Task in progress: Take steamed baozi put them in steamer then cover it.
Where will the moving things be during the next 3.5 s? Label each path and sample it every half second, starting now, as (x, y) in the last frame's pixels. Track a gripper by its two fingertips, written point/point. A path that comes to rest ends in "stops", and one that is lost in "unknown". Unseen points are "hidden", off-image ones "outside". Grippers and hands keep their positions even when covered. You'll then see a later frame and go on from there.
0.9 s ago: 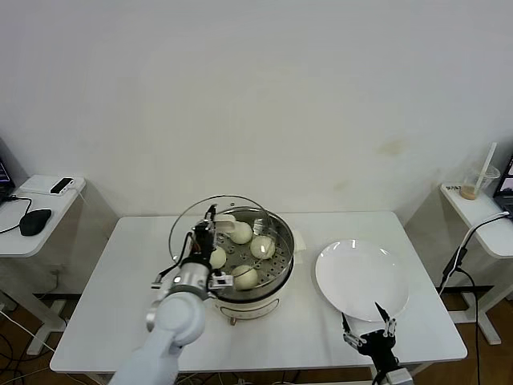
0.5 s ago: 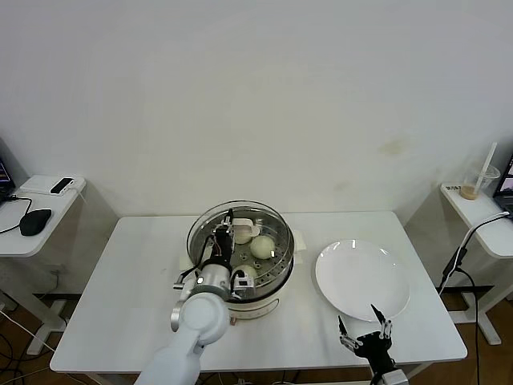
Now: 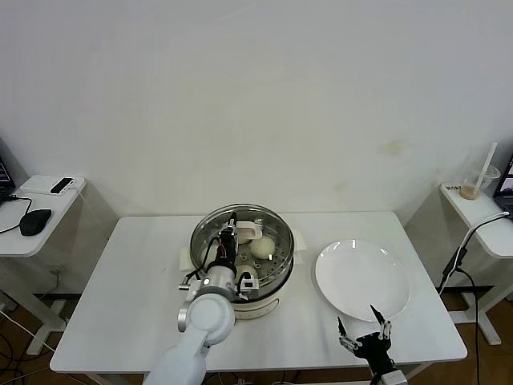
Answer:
robot's left gripper: (236, 215)/(237, 217) (239, 218)/(239, 220) (239, 218)/(240, 222) (236, 214)/(241, 233) (214, 221)/(230, 244) (131, 257)/(169, 269) (104, 301)/(143, 300) (105, 320)/(143, 317)
robot's right gripper: (372, 306)/(340, 315) (370, 306)/(339, 316) (369, 307)/(338, 317) (366, 309)/(336, 319) (368, 309)/(337, 319) (368, 306)/(337, 316) (368, 311)/(336, 321) (364, 316)/(332, 326)

